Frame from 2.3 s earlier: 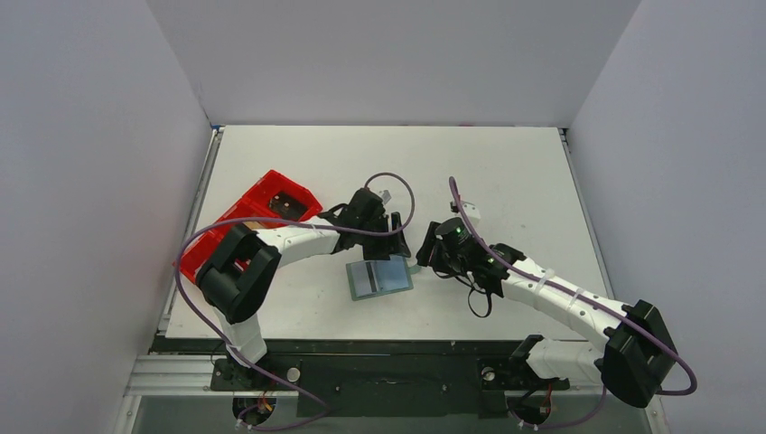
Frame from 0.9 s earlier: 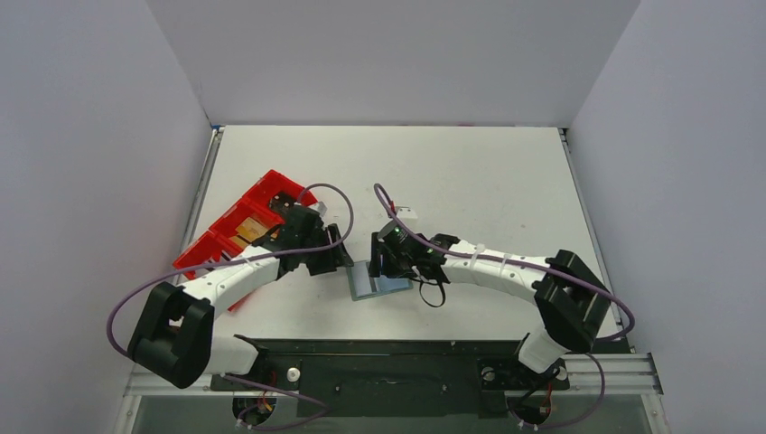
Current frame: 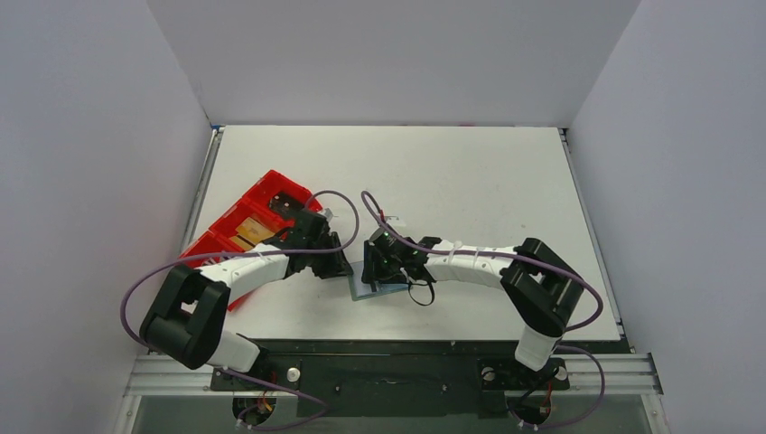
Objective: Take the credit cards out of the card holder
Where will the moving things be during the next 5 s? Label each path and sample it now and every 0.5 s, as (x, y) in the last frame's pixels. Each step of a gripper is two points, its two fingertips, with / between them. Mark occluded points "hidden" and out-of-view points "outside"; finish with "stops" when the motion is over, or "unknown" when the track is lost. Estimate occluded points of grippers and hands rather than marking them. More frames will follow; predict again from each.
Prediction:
silver card with black stripe: (365, 278) (366, 278) (368, 276) (370, 276) (371, 274) (372, 274) (373, 273) (375, 273) (378, 272) (382, 272) (387, 271)
robot's right gripper: (364, 279)/(379, 280) (362, 276)/(376, 278) (367, 272)/(376, 277) (372, 270)/(378, 275) (376, 272)/(378, 274) (378, 273)/(378, 273) (380, 273)/(380, 273) (384, 272)/(384, 272) (389, 271)/(389, 271) (394, 271)/(394, 271) (397, 270)/(397, 270)

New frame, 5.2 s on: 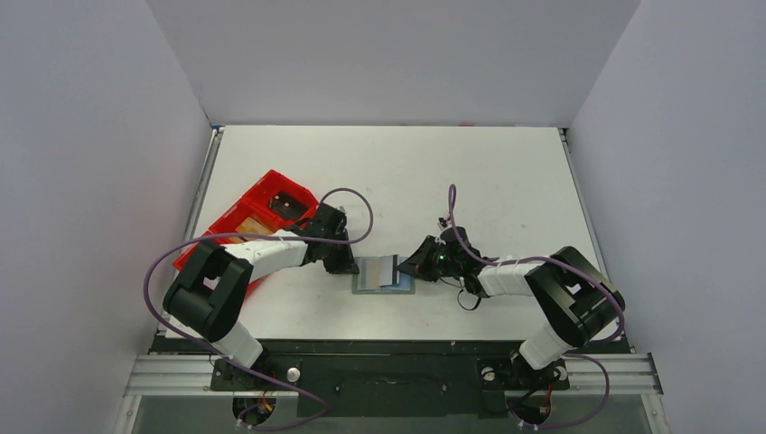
silver card with black stripe: (389, 271) (390, 269) (391, 262) (390, 253) (387, 248) (382, 247) (368, 244) (304, 235) (247, 258) (228, 272) (226, 275)
robot's left gripper: (358, 271)/(358, 271) (356, 262)/(363, 260) (368, 251)/(380, 248) (377, 248)/(388, 242) (385, 246)/(392, 241) (390, 241)/(390, 241) (373, 239)/(373, 239) (302, 229)/(302, 229) (241, 250)/(241, 250) (218, 263)/(218, 263) (207, 269)/(215, 263)
robot's right gripper: (398, 268)/(398, 268) (400, 268)/(400, 268) (400, 258)/(400, 258) (400, 248)/(400, 248) (400, 245)/(400, 245) (400, 246)/(402, 251) (407, 238)/(419, 247) (413, 245)/(427, 254) (407, 251)/(422, 259) stops

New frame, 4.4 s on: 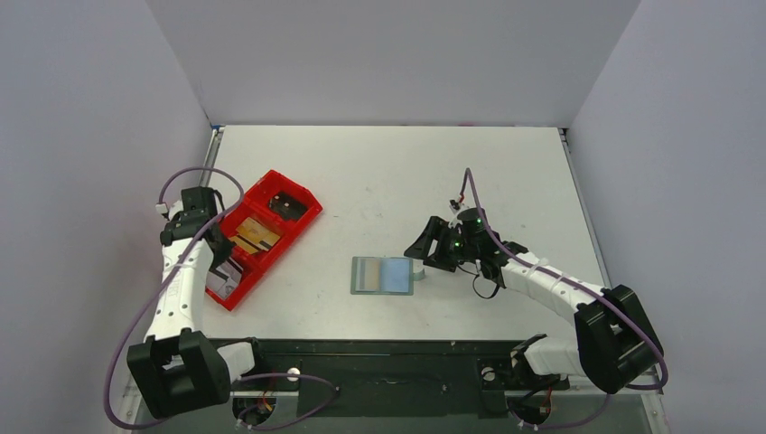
robot's left gripper: (220, 262)/(220, 262) (209, 268)/(214, 265) (206, 267)/(219, 256) (250, 238)/(267, 228) (313, 238)/(329, 232) (318, 243)/(334, 238) (316, 245)/(333, 240) (316, 248)/(333, 243) (317, 249)/(334, 243) (326, 257)/(343, 252) (348, 270)/(363, 265)
robot's right gripper: (406, 253)/(421, 261) (406, 252)/(421, 259) (408, 255)/(423, 262) (408, 254)/(425, 261) (391, 255)/(409, 261) (363, 258)/(383, 262) (358, 272)/(378, 273) (360, 275)/(379, 275) (367, 274)/(372, 274) stops

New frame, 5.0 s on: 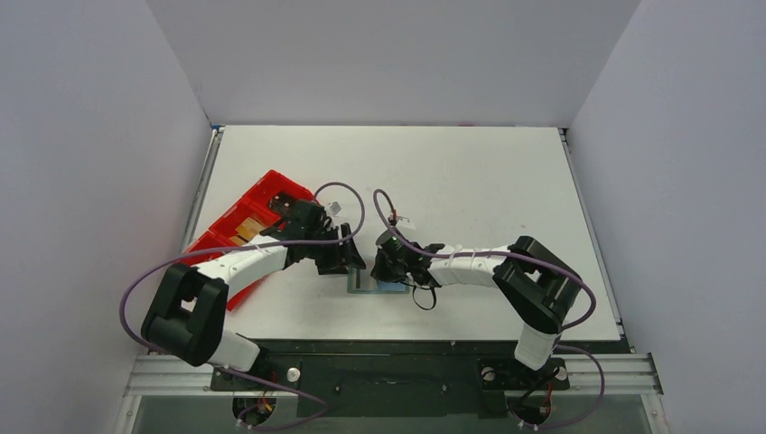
robot's left gripper: (350, 271)/(364, 266) (360, 275)/(367, 273) (366, 276)/(366, 276) (366, 276)/(366, 276) (378, 272)/(380, 272) (388, 272)/(398, 270) (396, 276)/(408, 274) (386, 260)/(399, 258) (352, 265)/(362, 263) (356, 271)/(358, 270) (357, 273)/(357, 273)
robot's right gripper: (372, 274)/(372, 274) (372, 274)/(372, 274) (375, 274)/(376, 274) (383, 265)/(392, 267) (396, 262)/(406, 264) (407, 259)/(417, 262) (416, 261)/(426, 264) (415, 262)/(425, 265) (395, 266)/(405, 269) (380, 270)/(389, 272) (377, 270)/(385, 271)

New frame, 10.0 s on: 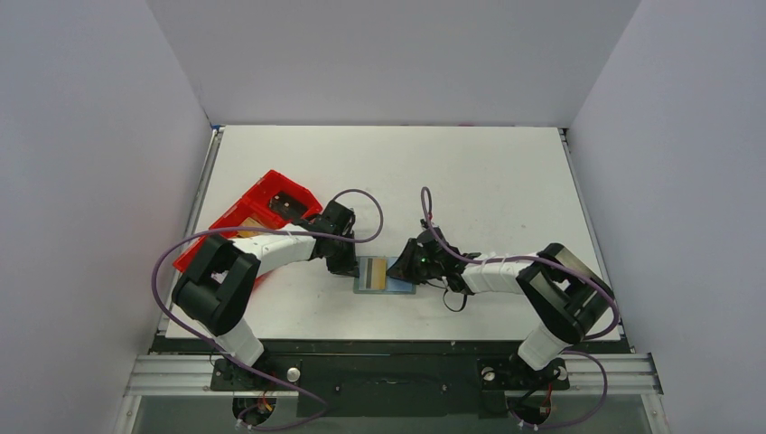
gold card with black stripe: (376, 275) (376, 275) (376, 275) (376, 274) (380, 274) (386, 273) (392, 273) (399, 273) (406, 271) (406, 264) (399, 254)
robot's left gripper: (360, 276)/(360, 276) (360, 276)/(360, 276) (360, 276)/(360, 276) (360, 276)/(360, 276) (360, 276)/(360, 276) (360, 276)/(360, 276) (360, 276)/(360, 276) (360, 276)/(360, 276) (360, 274)/(361, 274) (359, 254)/(370, 251) (371, 246)/(380, 243)
robot's right gripper: (388, 273)/(389, 273) (383, 271)/(386, 272) (380, 270)/(382, 271) (382, 271)/(382, 271) (386, 269)/(386, 269) (393, 269)/(393, 269) (398, 269)/(398, 269) (404, 269)/(404, 269) (411, 267)/(411, 267) (411, 260)/(411, 260) (405, 249)/(405, 249)

